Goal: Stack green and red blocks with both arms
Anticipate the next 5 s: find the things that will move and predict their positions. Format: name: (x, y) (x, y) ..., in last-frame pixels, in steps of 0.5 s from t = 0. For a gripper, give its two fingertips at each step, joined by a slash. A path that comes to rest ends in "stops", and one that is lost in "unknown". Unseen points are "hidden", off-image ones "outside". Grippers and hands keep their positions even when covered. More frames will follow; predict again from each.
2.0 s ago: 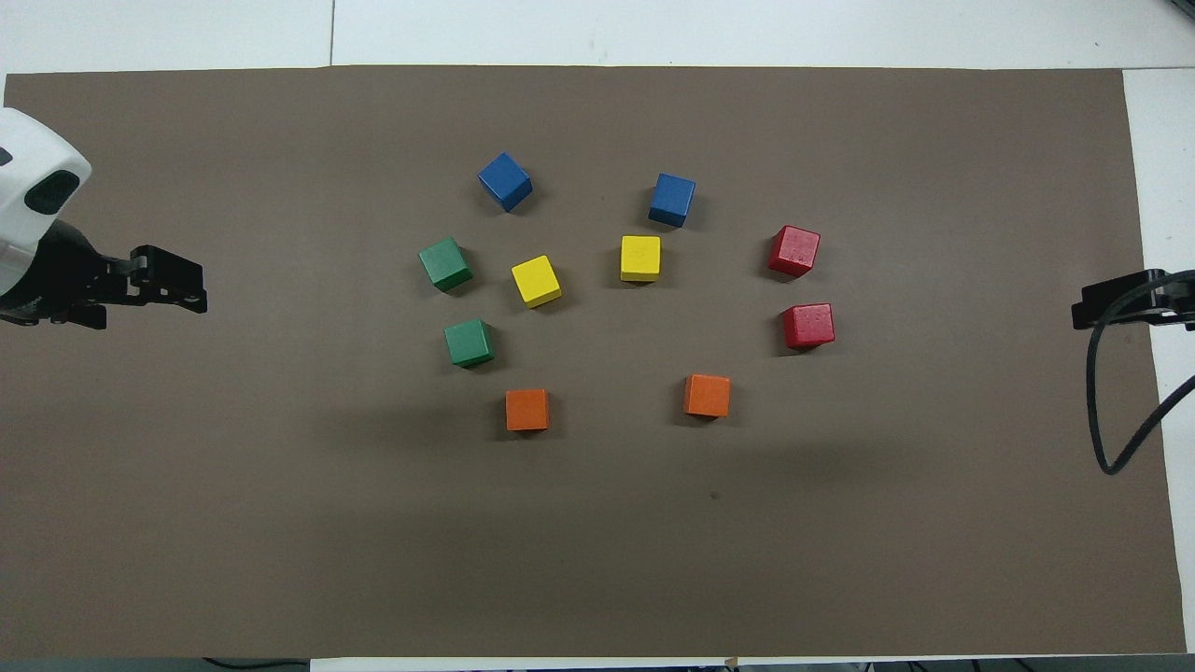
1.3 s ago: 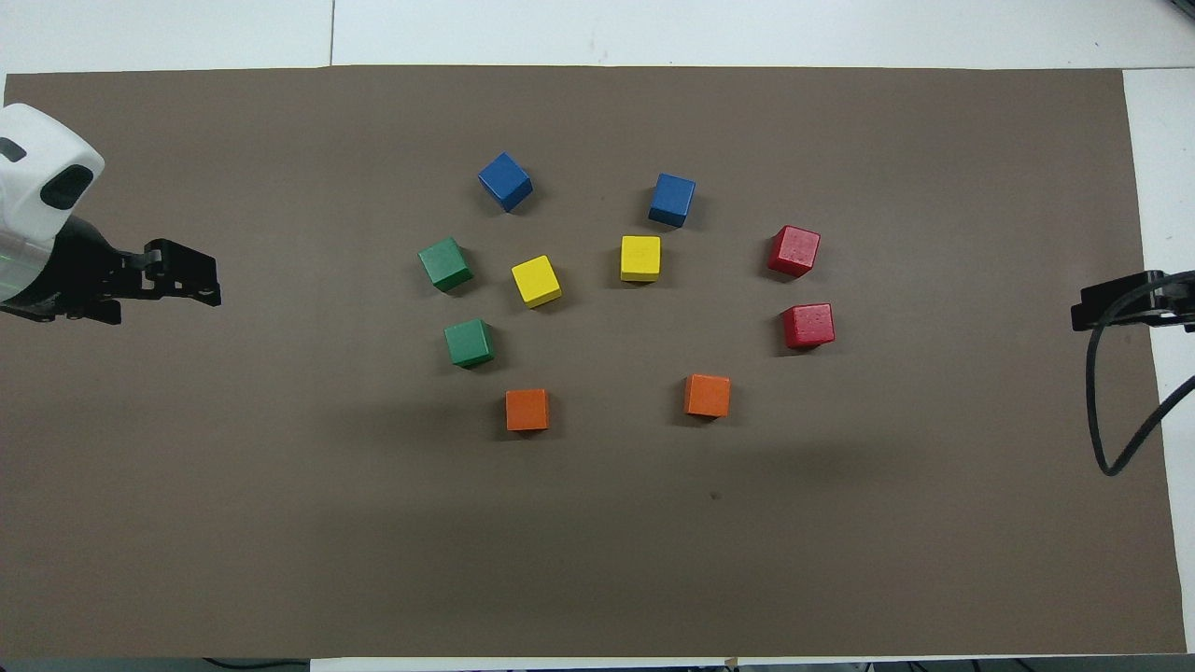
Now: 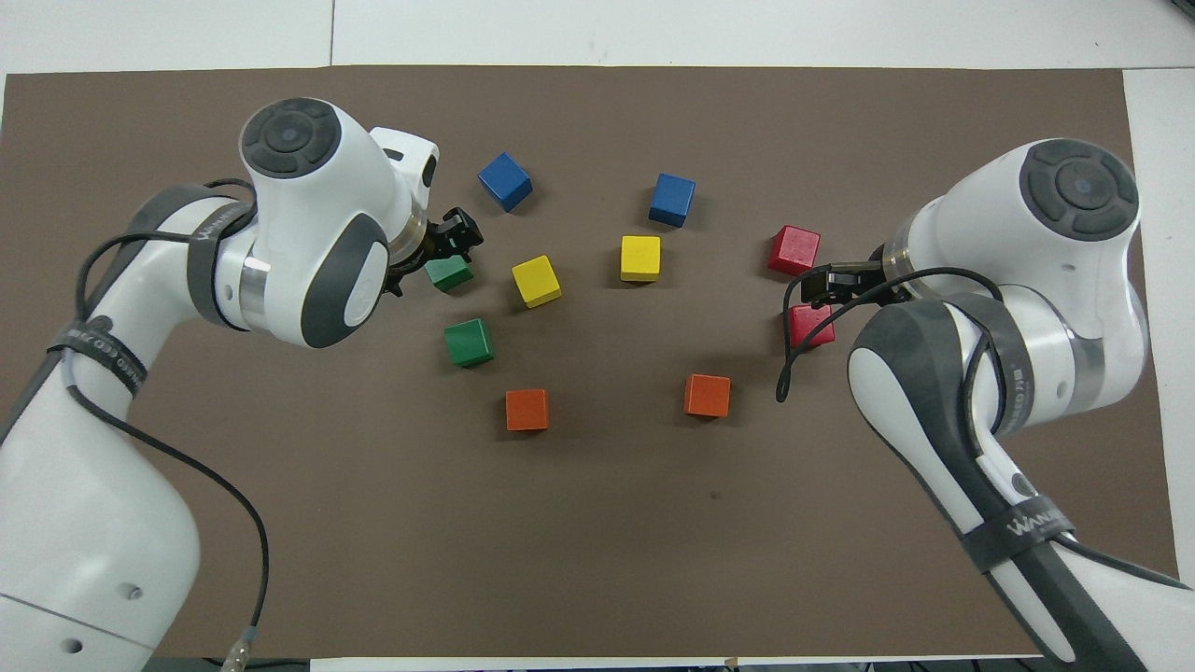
green block: (444, 263) (444, 263) (446, 267) (437, 275) (361, 277) (261, 282) (239, 296) (243, 304) stops
red block: (807, 325) (807, 325) (807, 325) (805, 326) (858, 312) (963, 282) (1003, 286) (991, 295) (982, 297) (969, 300) (967, 299)
robot's left gripper: (471, 248)/(409, 280) (466, 226)/(408, 259) (465, 239)/(409, 270) (458, 251)/(422, 271) (357, 253)/(317, 262) (246, 269)/(206, 268) (262, 289)/(224, 290) (260, 294)/(223, 296) (265, 296)/(228, 297) (270, 285)/(204, 289) (364, 264)/(297, 284)
robot's right gripper: (887, 301)/(811, 298) (865, 306)/(795, 303) (840, 306)/(774, 304) (828, 315)/(777, 314) (824, 320)/(786, 320) (976, 259)/(934, 263) (1025, 277)/(985, 283) (1003, 283)/(964, 289) (989, 286)/(952, 292) stops

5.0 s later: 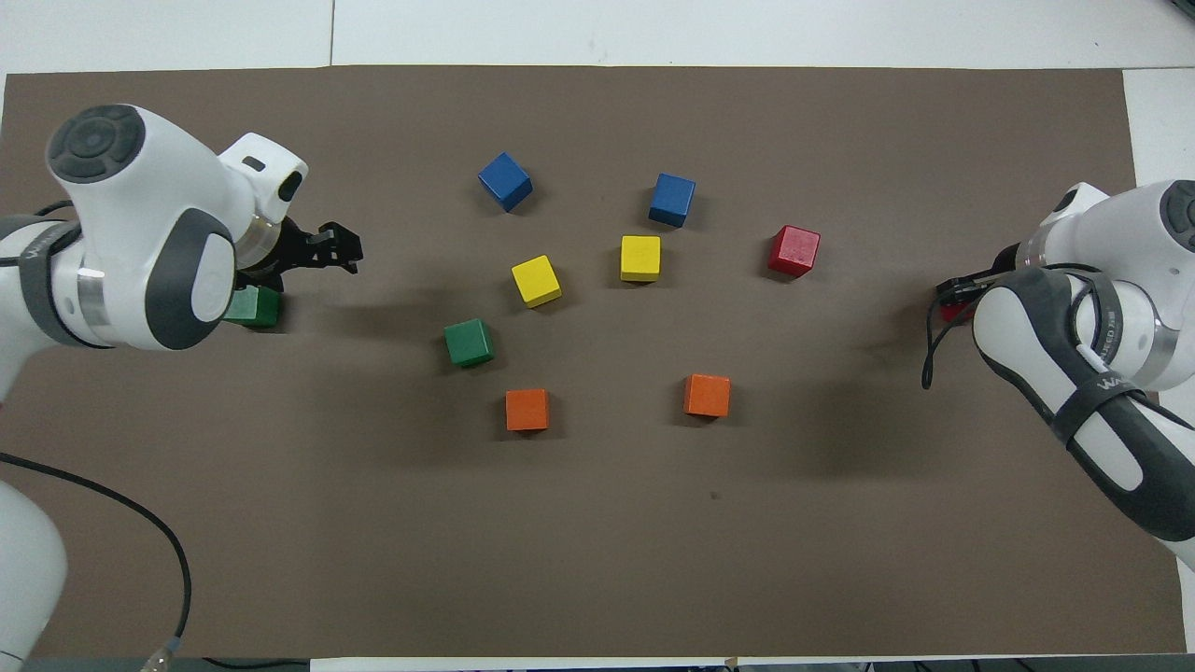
green block: (469, 343) (469, 343) (469, 343) (470, 343) (472, 343) (465, 343) (349, 323) (248, 306) (217, 296) stops
robot's left gripper: (354, 263)/(286, 282) (452, 281)/(385, 304) (492, 324)/(426, 342) (493, 331)/(429, 347) (498, 334)/(436, 355) (486, 340)/(450, 353) (367, 319)/(327, 328) (267, 306)/(226, 310) (232, 298)/(191, 298) stops
robot's right gripper: (981, 290)/(944, 296) (992, 286)/(939, 295) (1021, 247)/(951, 258) (958, 215)/(881, 215) (900, 205)/(822, 198) (857, 199)/(787, 185) (845, 229)/(778, 213) (837, 253)/(773, 238) (834, 263)/(770, 249) (830, 261)/(768, 246) (831, 252)/(772, 238)

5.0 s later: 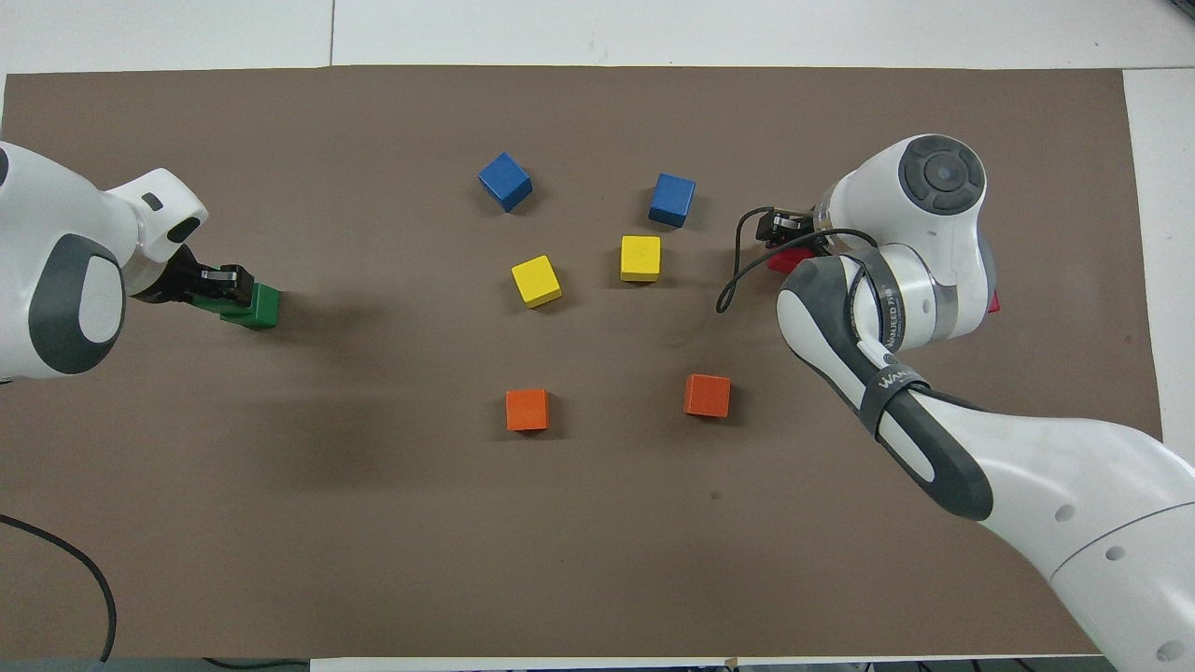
red block: (794, 250) (796, 250) (884, 230) (986, 248) (1013, 279) (998, 291) stops
robot's left gripper: (240, 296)/(200, 296) (241, 296)/(201, 296) (257, 302)/(188, 303) (243, 294)/(171, 295) (205, 300)/(123, 300) (174, 315)/(85, 316) (174, 331)/(85, 333) (186, 335)/(96, 335) (194, 336)/(105, 336) (188, 332)/(98, 332) (165, 326)/(69, 325)
robot's right gripper: (829, 252)/(773, 239) (817, 250)/(782, 242) (923, 215)/(880, 215) (1061, 234)/(1017, 246) (1037, 268)/(996, 280) (1019, 271)/(980, 283) (1011, 269)/(973, 280) (1001, 271)/(963, 282) (1014, 275)/(974, 285) stops

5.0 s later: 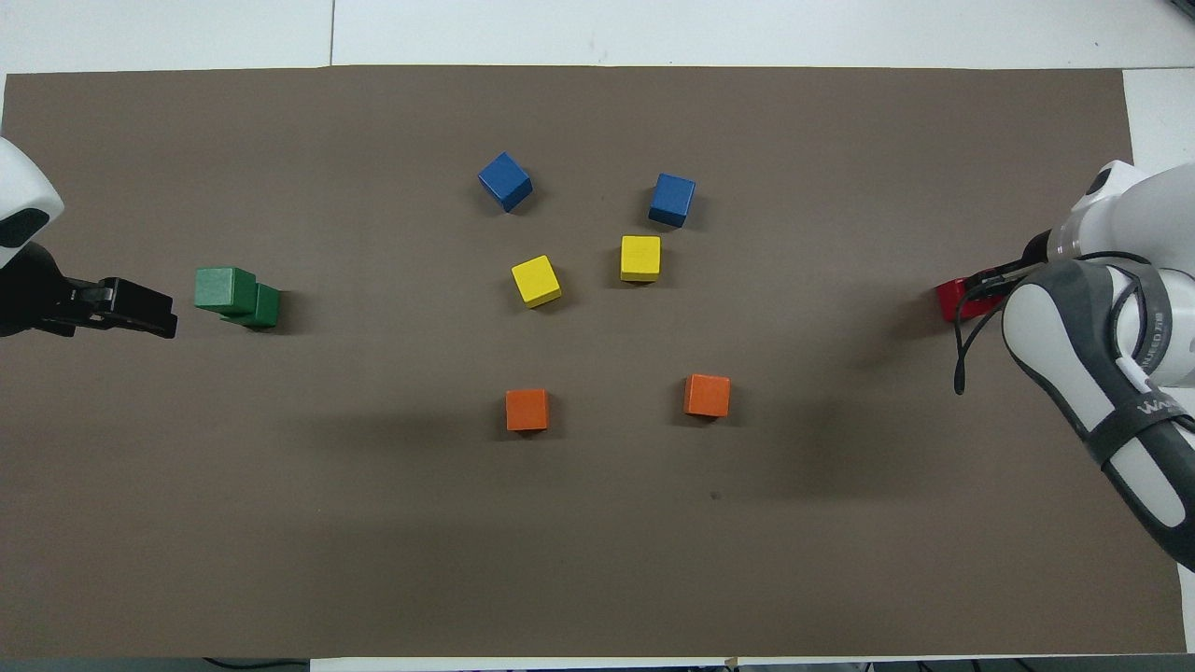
robot's right gripper: (1012, 280)/(973, 289) (1007, 279)/(968, 289) (1009, 280)/(967, 290) (1024, 277)/(957, 294) (1040, 240)/(967, 259) (1085, 248)/(1000, 266) (1103, 284)/(1014, 295) (1135, 314)/(1039, 322) (1167, 334)/(1065, 342) stops

